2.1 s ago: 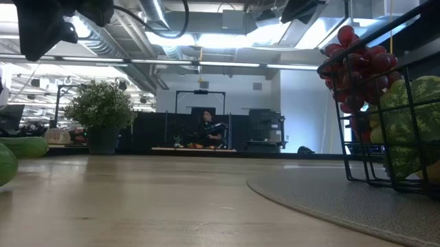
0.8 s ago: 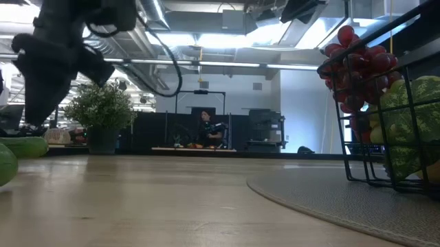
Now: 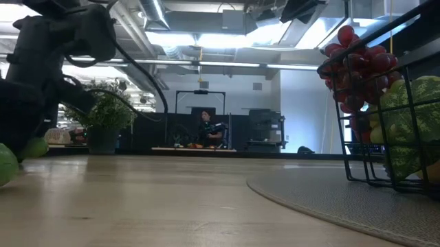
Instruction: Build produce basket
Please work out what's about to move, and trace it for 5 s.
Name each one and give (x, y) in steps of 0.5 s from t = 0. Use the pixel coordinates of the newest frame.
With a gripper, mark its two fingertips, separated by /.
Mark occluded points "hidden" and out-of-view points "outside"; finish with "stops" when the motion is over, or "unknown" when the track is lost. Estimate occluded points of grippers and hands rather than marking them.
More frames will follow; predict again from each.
dark green cucumber: (16, 148) (16, 148) (29, 132) (111, 58) (174, 15) (187, 10) (188, 13) (186, 16) (183, 21) (178, 25) (175, 28)
robot's left gripper: (18, 164)/(6, 166) (19, 165)/(9, 168) (37, 151)/(33, 150) (151, 60)/(151, 52) outside outside outside outside (209, 5)/outside (212, 9)/(212, 1) (211, 12)/(211, 3)
robot's right gripper: (282, 16)/(281, 20) (282, 16)/(281, 20) (282, 16)/(281, 20) (282, 16)/(281, 20) (278, 12)/(278, 17) (269, 2)/(270, 8) (266, 9)/(266, 15) (257, 16)/(258, 28) outside/(228, 5) outside outside

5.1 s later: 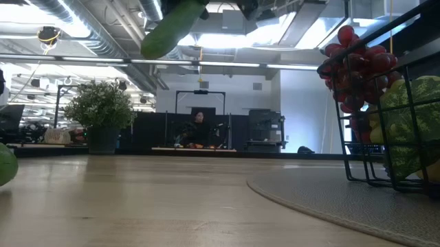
robot's left gripper: (211, 12)/(211, 3) (208, 15)/(208, 6) (208, 15)/(208, 6) (208, 15)/(208, 6) (213, 7)/outside (212, 11)/(211, 3) (207, 18)/(206, 7) (197, 28)/(196, 18) (190, 32)/(190, 21) (195, 29)/(195, 20) (194, 42)/(194, 30)
robot's right gripper: outside outside outside outside outside/(205, 0) outside outside outside/(207, 3) (208, 0)/(208, 3) outside/(209, 2) (214, 7)/(215, 9)

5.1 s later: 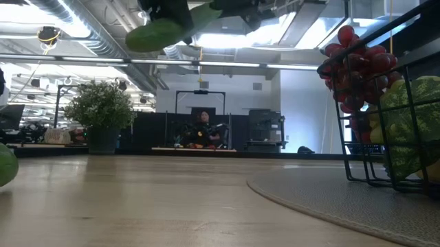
dark green cucumber: (173, 28) (174, 31) (179, 35) (200, 38) (223, 34) hidden hidden hidden hidden hidden hidden
robot's left gripper: (191, 42)/(191, 30) (177, 41)/(173, 24) (152, 50)/(148, 32) (109, 66)/(104, 54) (120, 52)/(116, 39) (128, 42)/(125, 28) (135, 39)/(132, 24) (145, 32)/(141, 17) (155, 15)/outside (155, 16)/outside (114, 30)/(114, 10)
robot's right gripper: (215, 8)/(215, 10) (217, 10)/(218, 12) (221, 17)/(221, 18) (230, 21)/(230, 23) (279, 2)/(279, 3) outside outside outside outside outside outside/(404, 14)

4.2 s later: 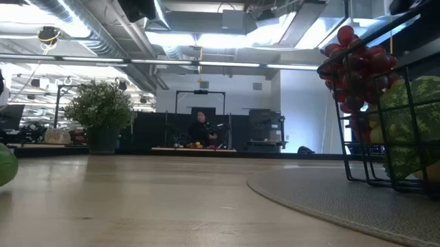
light green squash: (1, 165) (1, 165) (1, 165) (1, 165) (1, 165) (1, 165) (3, 164) (4, 166) (6, 170) (15, 147) (88, 51)
robot's left gripper: (155, 16)/outside (151, 18)/outside (77, 28)/(86, 10) outside/(20, 0) outside outside outside outside outside outside (124, 63)/(131, 50)
robot's right gripper: outside outside/(435, 35) outside outside outside outside outside outside outside outside outside

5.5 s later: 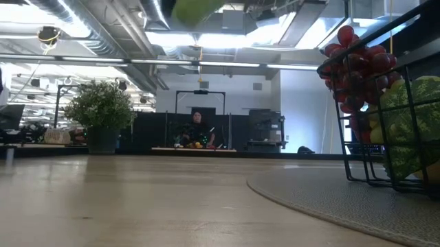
light green squash: (199, 4) hidden hidden (410, 1) (408, 3) (409, 4) (408, 6) (405, 9) (401, 15) (399, 19) (400, 21)

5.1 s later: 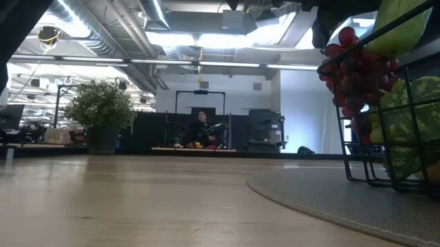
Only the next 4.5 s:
light green squash: (400, 22) (399, 21) (393, 25) (392, 27) (394, 29) (395, 31) (396, 33) hidden hidden hidden
robot's left gripper: outside outside outside (403, 3)/outside (403, 5)/outside (405, 4)/outside (404, 4)/outside (364, 27)/(372, 0) (236, 34)/(243, 18) (121, 9)/outside

